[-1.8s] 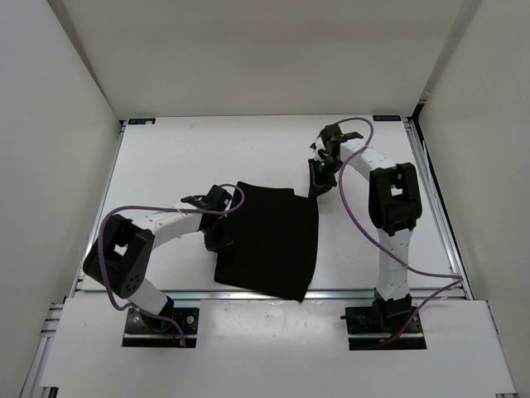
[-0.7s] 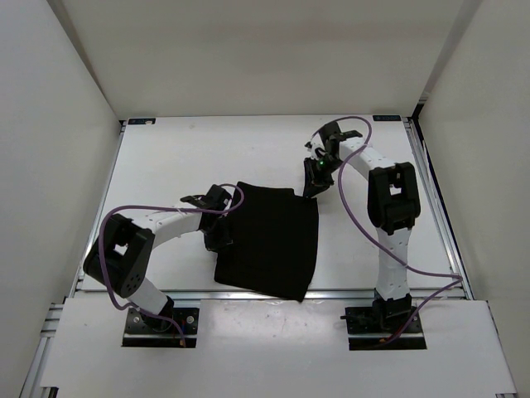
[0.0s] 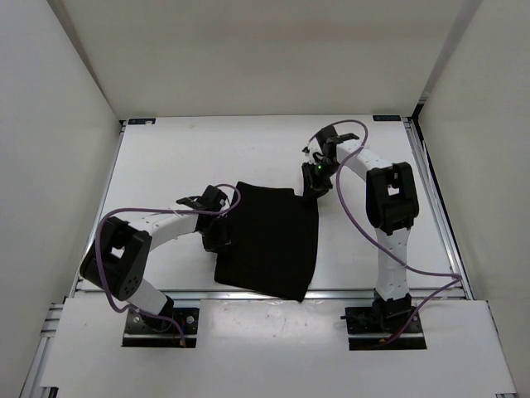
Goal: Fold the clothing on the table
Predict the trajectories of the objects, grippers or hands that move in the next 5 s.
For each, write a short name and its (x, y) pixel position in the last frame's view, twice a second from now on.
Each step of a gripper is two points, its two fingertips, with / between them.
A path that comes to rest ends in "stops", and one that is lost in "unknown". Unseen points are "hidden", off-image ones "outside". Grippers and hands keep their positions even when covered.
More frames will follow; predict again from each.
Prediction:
robot's left gripper: (227, 253)/(227, 253) (226, 253)/(226, 253) (226, 253)/(226, 253) (226, 253)/(226, 253) (225, 253)/(225, 253) (225, 253)/(225, 253) (222, 254)/(222, 254) (222, 254)/(222, 254) (219, 254)/(219, 254) (219, 253)/(219, 253) (233, 243)/(233, 243)
robot's right gripper: (304, 201)/(308, 201) (305, 194)/(309, 194) (305, 202)/(308, 202) (309, 204)/(309, 204) (334, 209)/(335, 209) (320, 204)/(320, 204) (325, 245)/(325, 245) (321, 229)/(321, 229) (321, 238)/(321, 238) (333, 239)/(337, 240) (313, 233)/(317, 234)

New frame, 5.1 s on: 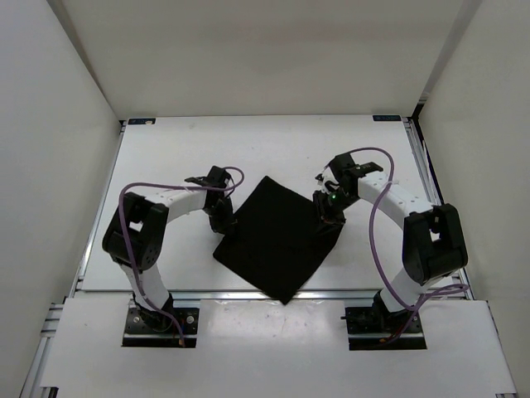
black cloth: (277, 238) (281, 227) (277, 224) (277, 210) stops
robot's left gripper: (234, 235)/(234, 235) (238, 212)/(238, 212) (230, 222)/(230, 222) (236, 222)/(236, 222) (219, 219)/(226, 217) (217, 245)/(224, 242) (222, 238)/(228, 235) (224, 229)/(230, 226) (224, 242)/(229, 239) (230, 241)/(230, 241) (231, 241)/(231, 241)
robot's right gripper: (310, 234)/(315, 235) (310, 241)/(313, 241) (320, 236)/(320, 236) (316, 178)/(318, 179) (310, 218)/(319, 220) (313, 246)/(321, 249) (313, 252)/(321, 255) (313, 248)/(321, 252) (310, 246)/(318, 249) (309, 255)/(317, 259) (306, 251)/(313, 256)

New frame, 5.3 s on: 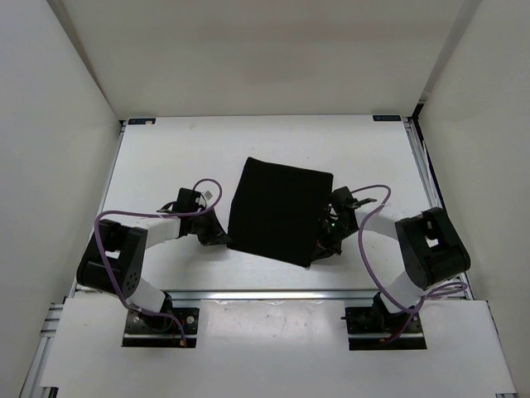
black cloth: (279, 211) (292, 203) (284, 231) (294, 178) (293, 168) (285, 222) (283, 225) (284, 219) (286, 216) stops
robot's left gripper: (231, 242)/(231, 242) (239, 217)/(239, 217) (242, 227)/(242, 227) (256, 160)/(256, 160) (246, 143)/(246, 143) (236, 246)/(236, 246) (234, 247)/(234, 247) (237, 213)/(237, 213) (237, 203)/(242, 197) (238, 170)/(242, 166) (256, 209)/(256, 209)
robot's right gripper: (309, 259)/(309, 259) (332, 233)/(332, 233) (324, 253)/(324, 253) (340, 166)/(340, 166) (345, 159)/(345, 159) (336, 258)/(336, 258) (330, 250)/(330, 250) (327, 215)/(327, 215) (324, 203)/(326, 205) (326, 185)/(328, 186) (315, 207)/(315, 207)

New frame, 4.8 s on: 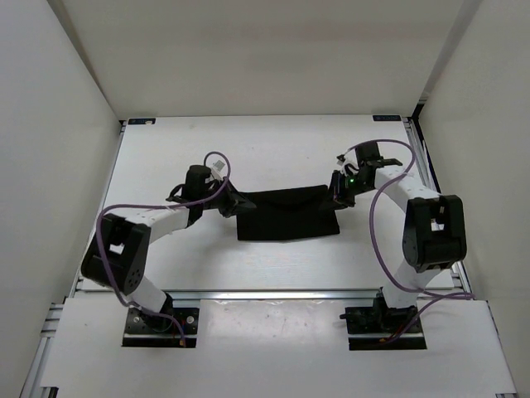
black cloth: (287, 215) (287, 214) (287, 214) (287, 215) (287, 215) (287, 215) (287, 215) (288, 215) (288, 214) (294, 216) (306, 220)
robot's left gripper: (255, 206)/(255, 206) (256, 211)/(256, 211) (246, 218)/(246, 218) (242, 218)/(242, 218) (242, 208)/(242, 208) (245, 207)/(245, 207) (242, 214)/(242, 214) (241, 218)/(241, 218) (240, 218)/(240, 218) (240, 218)/(240, 218) (260, 225)/(260, 225)
robot's right gripper: (320, 209)/(320, 209) (302, 199)/(302, 199) (309, 179)/(318, 183) (314, 198)/(314, 198) (292, 199)/(292, 199) (302, 185)/(304, 186) (331, 208)/(340, 212) (335, 222)/(344, 226) (333, 214)/(341, 218) (323, 221)/(323, 221) (348, 218)/(348, 218)

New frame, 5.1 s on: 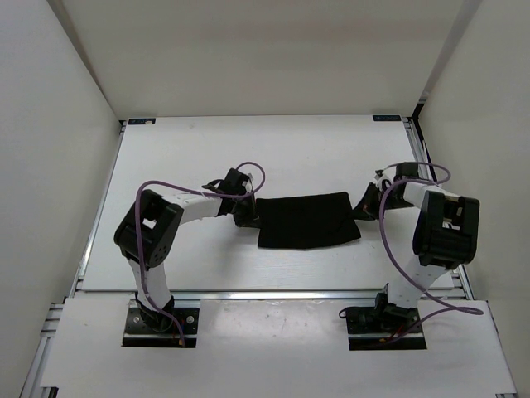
black cloth: (307, 221) (294, 218) (282, 220) (276, 220) (275, 221) (275, 222) (278, 223) (281, 225) (277, 227) (273, 229) (270, 231)
robot's left gripper: (261, 226)/(261, 226) (260, 226)/(260, 226) (259, 226)/(259, 226) (241, 218)/(241, 218) (237, 203)/(237, 203) (250, 204)/(250, 204) (255, 205)/(255, 205) (269, 222)/(269, 222) (256, 245)/(256, 245) (241, 218)/(242, 218) (200, 241)/(216, 234)
robot's right gripper: (348, 217)/(348, 217) (309, 198)/(309, 198) (280, 205)/(280, 205) (269, 196)/(271, 197) (282, 202)/(282, 202) (263, 235)/(263, 235) (275, 246)/(275, 246) (312, 177)/(312, 177) (317, 197)/(317, 197) (325, 193)/(328, 195) (334, 216)/(341, 220)

